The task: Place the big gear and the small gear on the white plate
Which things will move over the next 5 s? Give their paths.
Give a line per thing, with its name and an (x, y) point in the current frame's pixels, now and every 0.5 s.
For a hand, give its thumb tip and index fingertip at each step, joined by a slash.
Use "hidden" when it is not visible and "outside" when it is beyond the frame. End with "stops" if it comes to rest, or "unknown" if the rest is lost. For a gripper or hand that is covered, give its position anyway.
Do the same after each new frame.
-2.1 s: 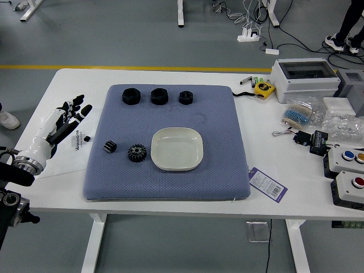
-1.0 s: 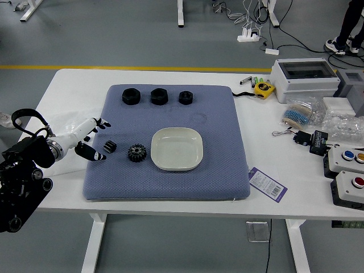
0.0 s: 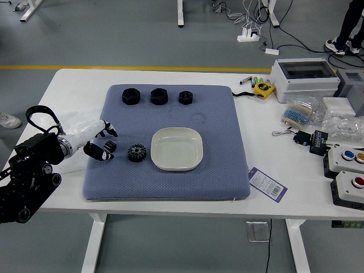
small black gear: (110, 147) (109, 147) (108, 149) (105, 153) (101, 156) (104, 149) (111, 162) stops
white and black robot hand: (114, 157)/(117, 136) (116, 157)/(119, 142) (118, 156)/(121, 144) (117, 156)/(117, 147) (114, 158)/(114, 149) (119, 148)/(119, 136) (132, 137)/(133, 125) (130, 134)/(129, 118) (112, 159)/(116, 136) (108, 168)/(117, 146) (108, 166)/(117, 147)

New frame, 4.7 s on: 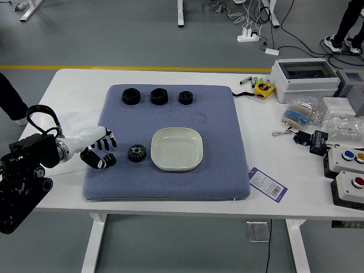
small black gear: (110, 160) (111, 159) (112, 160) (112, 161) (111, 163) (114, 158) (124, 143) (162, 144) (178, 146) (179, 151) (179, 163)
white and black robot hand: (106, 165)/(115, 146) (109, 166)/(118, 148) (112, 166)/(121, 150) (114, 166)/(120, 153) (114, 167)/(117, 157) (117, 163)/(119, 153) (126, 148)/(130, 139) (163, 151)/(168, 141) (178, 151)/(186, 139) (182, 151)/(188, 133) (183, 150)/(181, 126)

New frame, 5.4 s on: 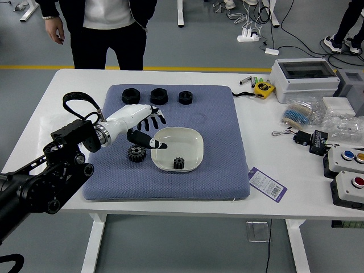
small black gear: (179, 163) (179, 163) (179, 163) (179, 163) (179, 163) (179, 163) (179, 163) (179, 163) (179, 163) (182, 160) (188, 159)
big black gear: (137, 153) (137, 153) (137, 153) (137, 153) (137, 153) (133, 146) (148, 131) (169, 133) (177, 137) (185, 144) (188, 147)
white and black robot hand: (167, 147)/(165, 123) (134, 156)/(142, 133) (138, 161)/(146, 136) (139, 162)/(148, 140) (139, 162)/(146, 144) (135, 154)/(141, 139) (150, 140)/(157, 124) (171, 142)/(177, 125) (180, 147)/(186, 130) (182, 151)/(187, 128) (187, 148)/(186, 120)

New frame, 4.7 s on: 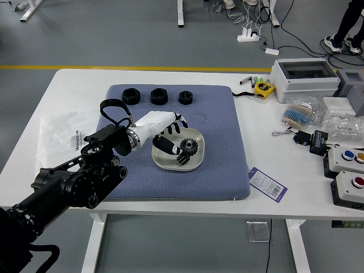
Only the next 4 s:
small black gear: (183, 158) (192, 159) stops
white and black robot hand: (183, 152)/(187, 127) (189, 144)/(185, 116) (164, 114)/(153, 90) (123, 103)/(117, 90) (83, 99)/(80, 94) (57, 101)/(54, 97) (44, 94)/(41, 90) (30, 93)/(30, 91) (31, 101)/(39, 104)

